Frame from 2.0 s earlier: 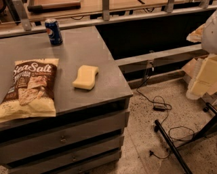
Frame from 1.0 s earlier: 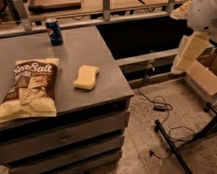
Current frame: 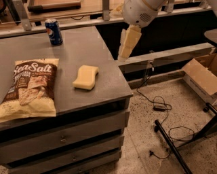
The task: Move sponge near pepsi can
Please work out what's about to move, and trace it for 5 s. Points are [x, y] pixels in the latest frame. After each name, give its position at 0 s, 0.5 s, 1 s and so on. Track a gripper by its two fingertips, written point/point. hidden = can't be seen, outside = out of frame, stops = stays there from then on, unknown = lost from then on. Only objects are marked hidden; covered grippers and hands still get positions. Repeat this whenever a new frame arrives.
yellow sponge: [86, 77] [86, 77] [86, 77] [86, 77] [85, 77] [83, 77] [82, 77] [87, 73] [92, 66] [95, 61] [96, 53]
robot gripper: [111, 14]/[120, 61] [103, 26]/[115, 65] [97, 36]/[108, 72] [88, 48]/[100, 81] [81, 59]/[93, 86] [76, 66]/[89, 87] [77, 68]/[87, 87] [81, 65]/[92, 83] [87, 58]/[96, 76] [90, 52]/[99, 70] [93, 44]/[99, 62]

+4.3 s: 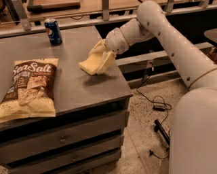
yellow sponge: [94, 63] [96, 55] [98, 47] [99, 42] [96, 36] [94, 33] [92, 36] [88, 40] [83, 38] [77, 36] [75, 35]
robot gripper: [90, 55]/[98, 73] [92, 47]/[99, 65] [95, 39]/[100, 57] [97, 33]/[100, 51] [95, 28]/[97, 46] [94, 25]/[94, 42] [91, 29]/[89, 43] [88, 33]/[84, 47] [83, 32]/[79, 45] [77, 30]/[72, 42] [74, 30]/[70, 41]

